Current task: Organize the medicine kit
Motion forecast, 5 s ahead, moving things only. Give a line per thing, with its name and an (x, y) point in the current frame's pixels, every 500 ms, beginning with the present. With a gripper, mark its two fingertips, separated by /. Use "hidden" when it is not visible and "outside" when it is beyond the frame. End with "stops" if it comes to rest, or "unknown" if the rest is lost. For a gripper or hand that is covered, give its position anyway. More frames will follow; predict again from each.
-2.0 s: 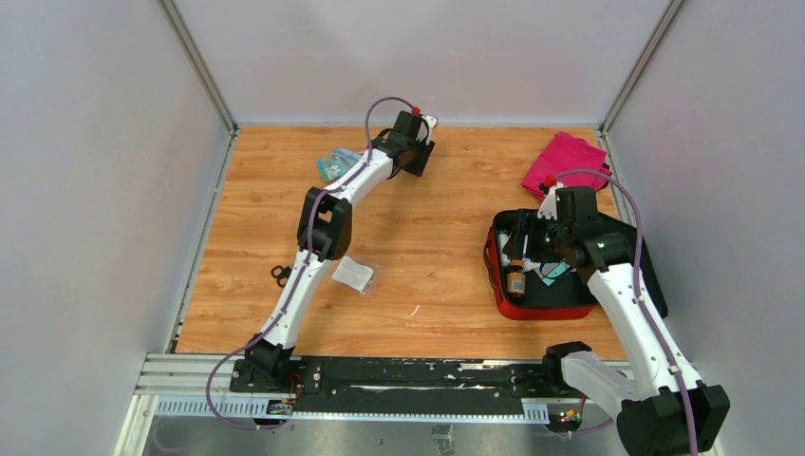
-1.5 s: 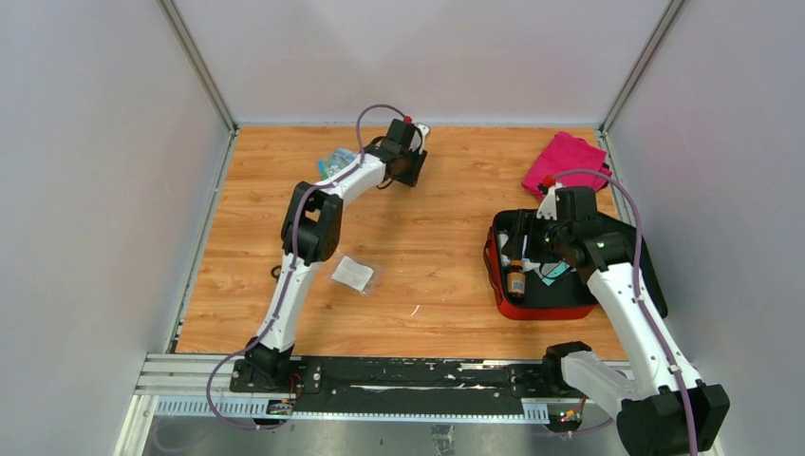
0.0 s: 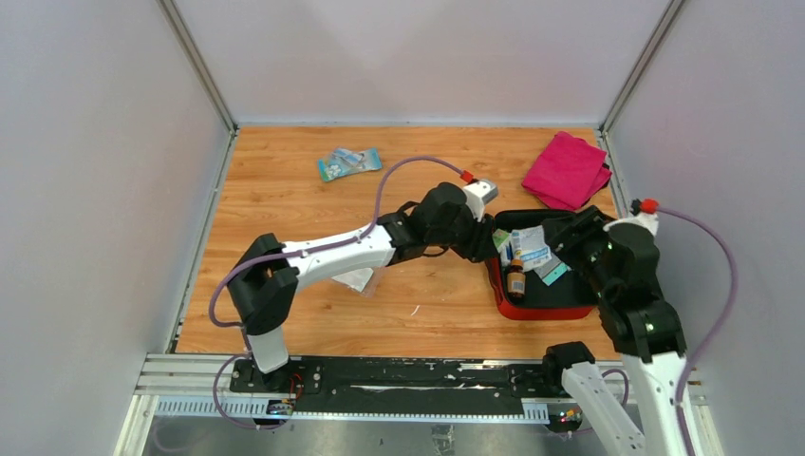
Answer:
light blue flat packet: (348, 163) (348, 163) (348, 163) (348, 163) (348, 163) (349, 164) (350, 166) (350, 168) (358, 189) (373, 227) (376, 236)
small green box: (499, 238) (540, 237) (545, 287) (541, 293) stops
robot's left gripper: (488, 246)/(498, 253) (527, 246)/(537, 252) (536, 273)/(549, 284) (504, 249)/(524, 264) (386, 161)/(412, 161) (347, 158)/(375, 153) (336, 152)/(365, 147) (340, 161)/(361, 158) (345, 179)/(363, 178) (372, 218)/(387, 220) (388, 224)/(399, 226)
robot's right gripper: (547, 220)/(565, 235) (587, 238)/(606, 252) (586, 240)/(605, 253) (583, 242)/(602, 255) (567, 243)/(586, 255) (557, 243)/(576, 254) (553, 244)/(573, 254) (553, 244)/(573, 254) (546, 246)/(566, 256) (540, 247)/(559, 257) (526, 245)/(543, 254)

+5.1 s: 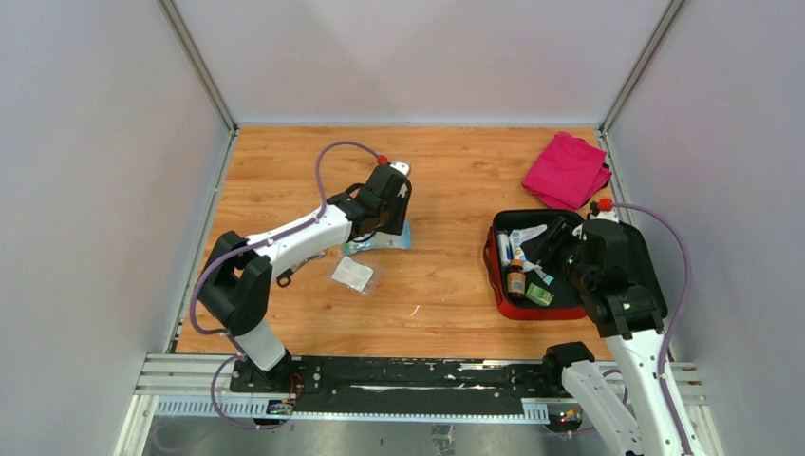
clear bag of blue-white wipes: hidden hidden (539, 246) (545, 282) (543, 287) (543, 287) hidden hidden (543, 287) stops
robot's left gripper: (392, 222)/(403, 225) (451, 223)/(462, 228) (529, 257)/(540, 266) (519, 253)/(541, 272) (393, 226)/(422, 230) (308, 233)/(344, 225) (267, 242)/(308, 233) (245, 246)/(286, 235) stops
robot's right gripper: (523, 243)/(539, 252) (544, 237)/(560, 248) (580, 248)/(598, 260) (578, 252)/(597, 263) (531, 241)/(549, 248) (445, 227)/(464, 222) (382, 231)/(391, 216) (370, 248)/(372, 233) (373, 252)/(374, 238) (374, 239)/(374, 239) (378, 231)/(378, 231)

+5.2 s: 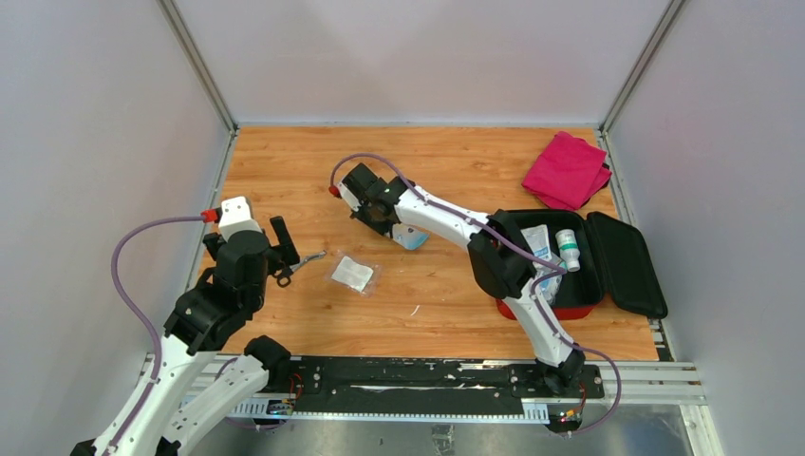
light blue flat packet: (396, 228) (394, 233) (394, 234) (393, 234) (404, 232) (463, 237) (529, 253) (529, 257) stops
robot's left gripper: (245, 246)/(287, 235) (246, 246)/(288, 235) (246, 246)/(288, 235) (247, 246)/(289, 235) (255, 244)/(297, 234) (289, 236)/(328, 230) (297, 233)/(336, 228) (296, 235)/(334, 230) (296, 236)/(334, 231) (296, 238)/(335, 234) (299, 245)/(337, 239)
robot's right gripper: (383, 227)/(383, 227) (378, 227)/(390, 215) (375, 235)/(391, 218) (382, 237)/(390, 228) (392, 228)/(394, 226) (483, 214)/(485, 213) (530, 232)/(532, 232) (520, 239)/(538, 235) (523, 242)/(525, 241) (521, 256)/(523, 255) (507, 226)/(517, 225)

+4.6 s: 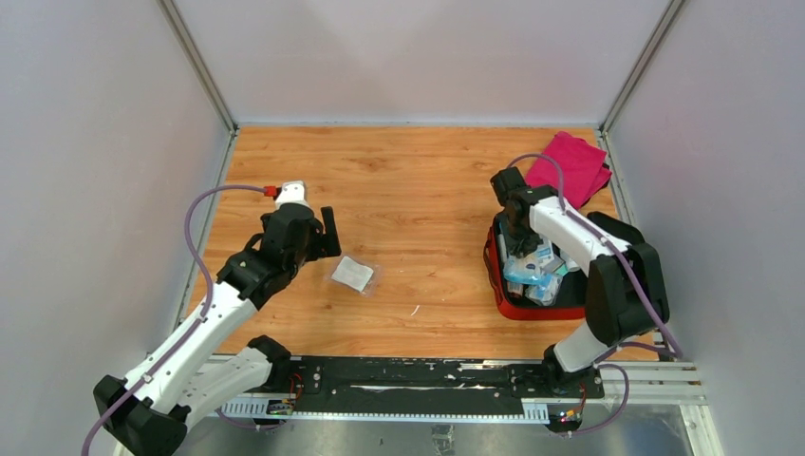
black-handled scissors: hidden hidden (294, 267) (294, 267) (294, 267) (294, 267) (298, 264) (319, 253) (359, 250) hidden hidden
white gauze pad in clear bag: (353, 273) (353, 273) (353, 273) (353, 273) (353, 273) (353, 273) (353, 273) (358, 279) (356, 292) stops
robot's left gripper: (296, 239)/(335, 235) (301, 248)/(339, 241) (285, 257)/(322, 245) (262, 269)/(294, 249) (271, 270)/(302, 251) (275, 268)/(306, 249) (281, 266)/(309, 248) (308, 248)/(335, 233) (362, 231)/(389, 223) (420, 243)/(447, 240) (425, 265)/(452, 268)
robot's right gripper: (521, 254)/(525, 254) (494, 220)/(504, 219) (452, 234)/(463, 232) (440, 244)/(451, 242) (441, 250)/(452, 247) (441, 251)/(452, 248) (442, 251)/(453, 248) (444, 251)/(455, 248) (456, 250)/(467, 247) (483, 239)/(497, 238) (495, 236)/(509, 236)

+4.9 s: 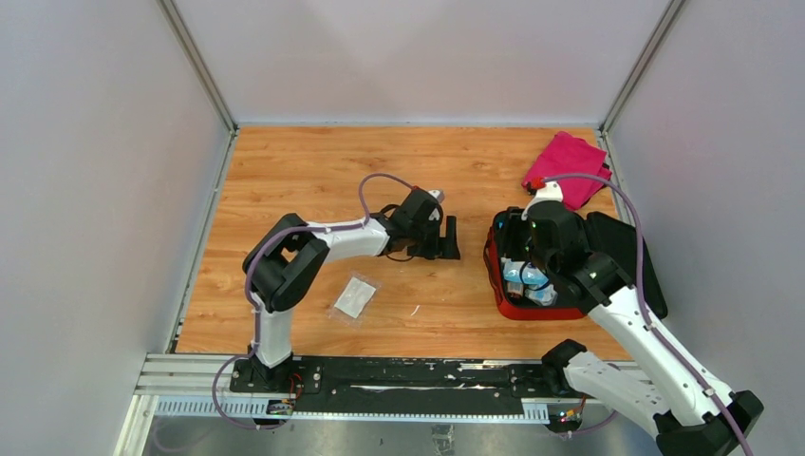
robot's left gripper: (433, 256)/(459, 258) (407, 275)/(435, 279) (389, 244)/(419, 247) (327, 220)/(363, 220) (307, 216)/(345, 218) (296, 214)/(336, 215) stops
robot's right gripper: (496, 235)/(510, 235) (491, 237)/(505, 237) (486, 232)/(502, 232) (464, 229)/(483, 230) (413, 236)/(432, 235) (396, 250)/(410, 247) (402, 254)/(412, 252) (401, 254)/(408, 252) (404, 253)/(408, 252) (409, 256)/(413, 254) (411, 254)/(413, 254)

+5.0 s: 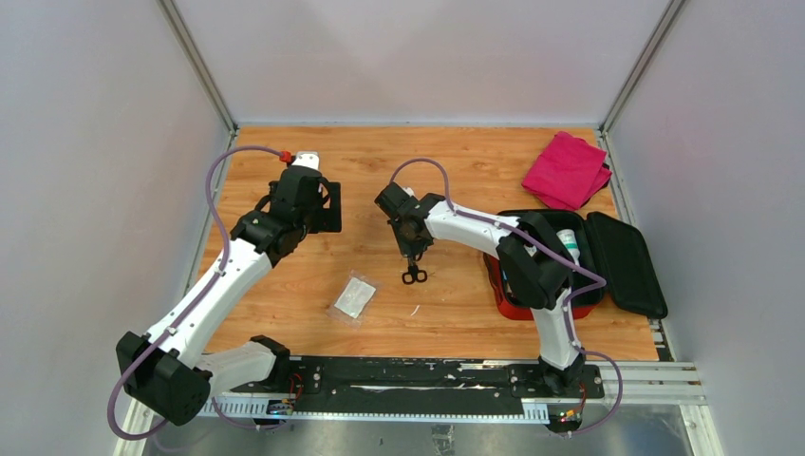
robot's left gripper: (294, 215)/(333, 214) (294, 215)/(333, 214) (294, 215)/(333, 214) (299, 217)/(337, 217) (322, 246)/(357, 243) (339, 246)/(370, 244) (379, 245)/(409, 250) (404, 245)/(427, 252) (409, 249)/(425, 256) (413, 251)/(420, 254) (415, 252)/(418, 253)
robot's right gripper: (411, 254)/(413, 254) (405, 255)/(414, 252) (407, 254)/(411, 253) (412, 258)/(415, 257) (417, 262)/(418, 262) (429, 247)/(433, 246) (465, 250)/(469, 250) (475, 261)/(478, 261) (479, 265)/(483, 265) (479, 265)/(482, 265) (464, 271)/(467, 271)

